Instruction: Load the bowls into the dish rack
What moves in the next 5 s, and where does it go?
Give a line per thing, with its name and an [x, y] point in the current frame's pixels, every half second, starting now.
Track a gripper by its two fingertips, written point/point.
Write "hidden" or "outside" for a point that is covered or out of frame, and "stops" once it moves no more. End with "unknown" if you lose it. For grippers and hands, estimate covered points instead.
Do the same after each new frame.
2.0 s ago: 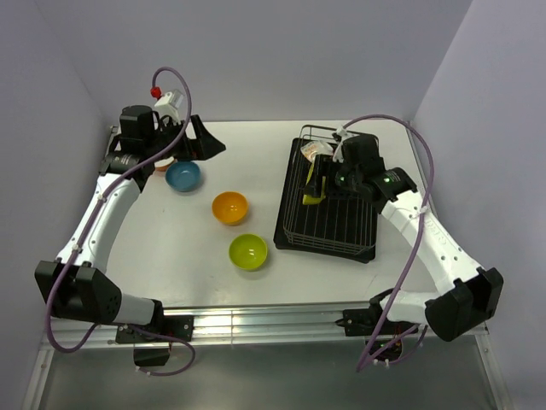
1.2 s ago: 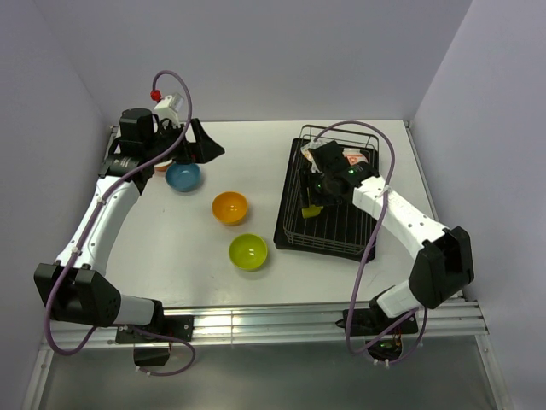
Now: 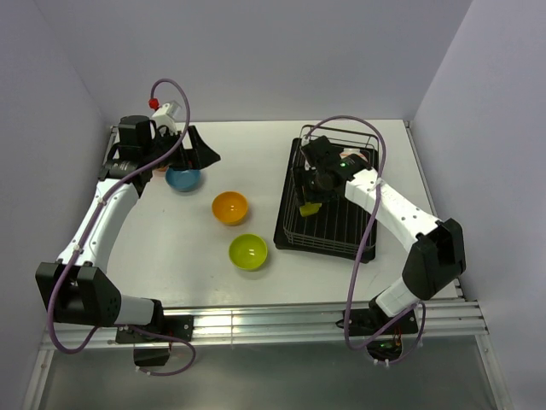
yellow-orange bowl: [229, 208] [229, 208] [229, 208] [229, 208] [229, 208] [228, 203] [226, 197] [225, 191] [240, 165] [251, 166] [252, 170]
robot's left gripper: [198, 157]/[219, 157] [196, 158]/[217, 157] [195, 158]/[216, 157] [196, 161]/[216, 160] [194, 178]/[213, 179] [205, 206]/[219, 207] [215, 212]/[220, 212] [218, 194]/[218, 194] [235, 162]/[236, 162] [249, 167]/[249, 166] [250, 172]/[250, 172]
robot's right gripper: [298, 204]/[318, 201] [294, 204]/[314, 201] [291, 207]/[312, 203] [288, 208]/[315, 204] [300, 188]/[329, 182] [325, 175]/[352, 175] [323, 179]/[350, 179] [311, 173]/[334, 174] [291, 166]/[305, 167] [263, 174]/[279, 173] [250, 176]/[266, 173]

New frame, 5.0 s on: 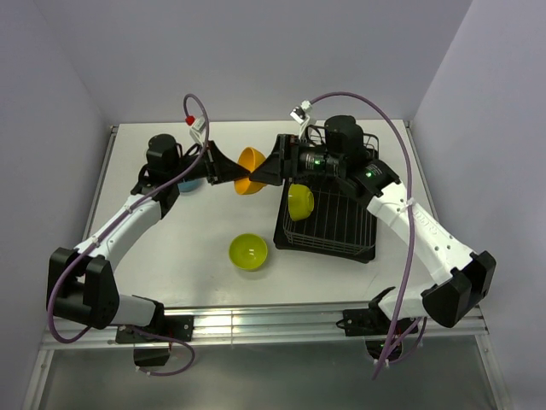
yellow-orange bowl: [252, 171] [251, 171] [251, 171] [276, 166] [316, 177] [325, 193] [320, 200] [316, 202] stops
robot's left gripper: [250, 173]/[250, 173] [249, 174]/[249, 174] [247, 175]/[249, 174] [238, 172]/[251, 169] [214, 164]/[236, 162] [203, 164]/[228, 163] [204, 165]/[228, 165] [205, 171]/[229, 173] [209, 186]/[230, 193] [225, 229]/[238, 239] [233, 246]/[234, 247]
robot's right gripper: [249, 176]/[266, 173] [248, 176]/[264, 175] [249, 176]/[264, 177] [270, 167]/[285, 169] [317, 182]/[337, 182] [316, 197]/[337, 198] [307, 204]/[328, 203] [304, 203]/[326, 200] [298, 202]/[325, 198] [309, 181]/[335, 177] [324, 173]/[350, 171]

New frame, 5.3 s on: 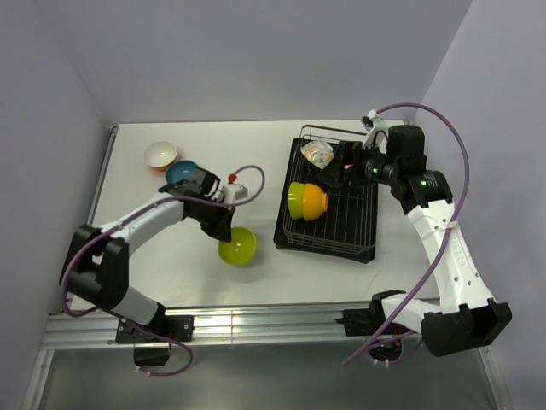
lime green bowl: [237, 245] [245, 185] [263, 178] [265, 175] [274, 173] [317, 171] [339, 189] [338, 195] [335, 199] [332, 201] [329, 201]
robot's left gripper: [230, 240]/[230, 240] [236, 173]/[236, 173] [258, 174]/[258, 174] [259, 172]/[260, 172] [253, 172]/[265, 175] [236, 168]/[253, 170] [236, 168]/[253, 171] [235, 169]/[253, 172] [236, 169]/[253, 173] [235, 170]/[253, 173] [217, 168]/[236, 169]
robot's right gripper: [319, 175]/[342, 173] [302, 173]/[318, 168] [273, 188]/[289, 183] [267, 184]/[280, 182] [270, 184]/[283, 181] [320, 182]/[339, 181] [331, 197]/[352, 197] [327, 202]/[348, 202] [324, 205]/[344, 205] [320, 206]/[342, 207] [317, 204]/[342, 205]

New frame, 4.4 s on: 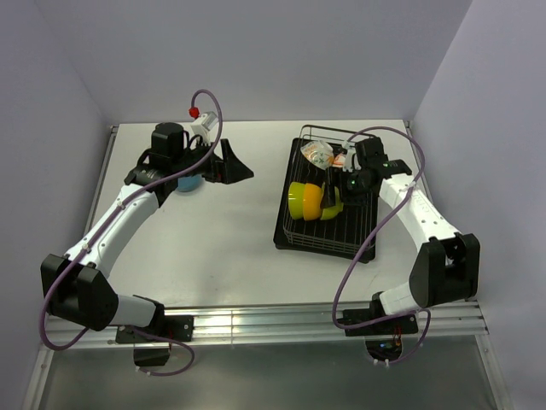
red-orange bowl with white inside: [160, 156] hidden hidden [160, 156] [160, 156] [160, 156] [160, 156] [160, 157] [160, 157] [165, 142] [203, 121]
robot's left gripper: [235, 170]/[253, 173] [223, 168]/[242, 170] [189, 170]/[210, 168] [183, 173]/[204, 170] [176, 179]/[197, 174] [171, 186]/[190, 180] [165, 193]/[180, 185] [149, 174]/[162, 163] [151, 172]/[160, 163] [158, 154]/[159, 153] [191, 125]/[192, 125]
robot's right gripper: [321, 206]/[342, 207] [317, 205]/[342, 206] [320, 202]/[345, 202] [314, 204]/[338, 205] [313, 205]/[336, 206] [320, 197]/[346, 197] [325, 191]/[351, 191] [326, 189]/[352, 189] [327, 189]/[353, 189] [329, 190]/[356, 190] [325, 173]/[348, 173]

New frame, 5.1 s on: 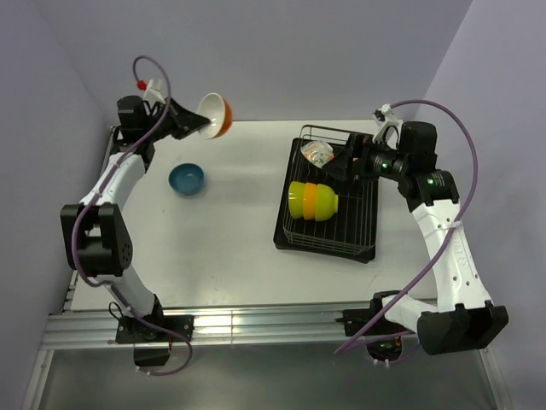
red-orange bowl with white inside: [214, 116] [267, 144] [277, 156] [279, 155] [291, 155] [316, 158] [346, 170] [355, 189] [355, 197] [351, 202] [346, 205]
robot's left gripper: [208, 121]/[208, 120] [262, 145]/[263, 144] [272, 156]/[273, 156] [275, 152]/[276, 152] [277, 154]/[278, 154] [262, 154]/[274, 153] [237, 148]/[253, 147] [234, 153]/[249, 151] stops
robot's right gripper: [324, 166]/[345, 166] [308, 144]/[325, 144] [285, 159]/[302, 162] [280, 159]/[296, 165] [281, 160]/[292, 165] [302, 158]/[314, 162] [338, 178]/[359, 178] [342, 194]/[364, 195] [341, 202]/[363, 201] [338, 206]/[359, 204] [331, 208]/[356, 206]

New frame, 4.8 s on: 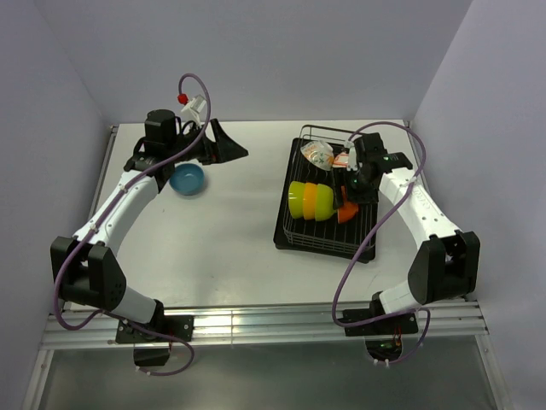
blue bowl: [187, 179] [187, 179] [187, 179] [187, 179] [189, 181] [198, 164] [230, 144] [257, 154] [261, 157] [260, 157] [269, 157]
robot's left gripper: [232, 154]/[247, 152] [227, 155]/[243, 153] [176, 169]/[196, 166] [166, 191]/[182, 188] [172, 188]/[179, 186] [188, 167]/[188, 167] [223, 142]/[223, 142] [252, 153]/[252, 153] [255, 156]/[255, 156] [254, 155]/[254, 155] [251, 158]/[262, 159]
robot's right gripper: [334, 207]/[356, 205] [328, 207]/[355, 206] [331, 193]/[359, 190] [334, 182]/[363, 180] [333, 180]/[362, 179] [324, 167]/[350, 164] [293, 147]/[312, 145] [265, 153]/[281, 152] [264, 159]/[274, 160] [266, 159]/[275, 161] [274, 159]/[283, 160]

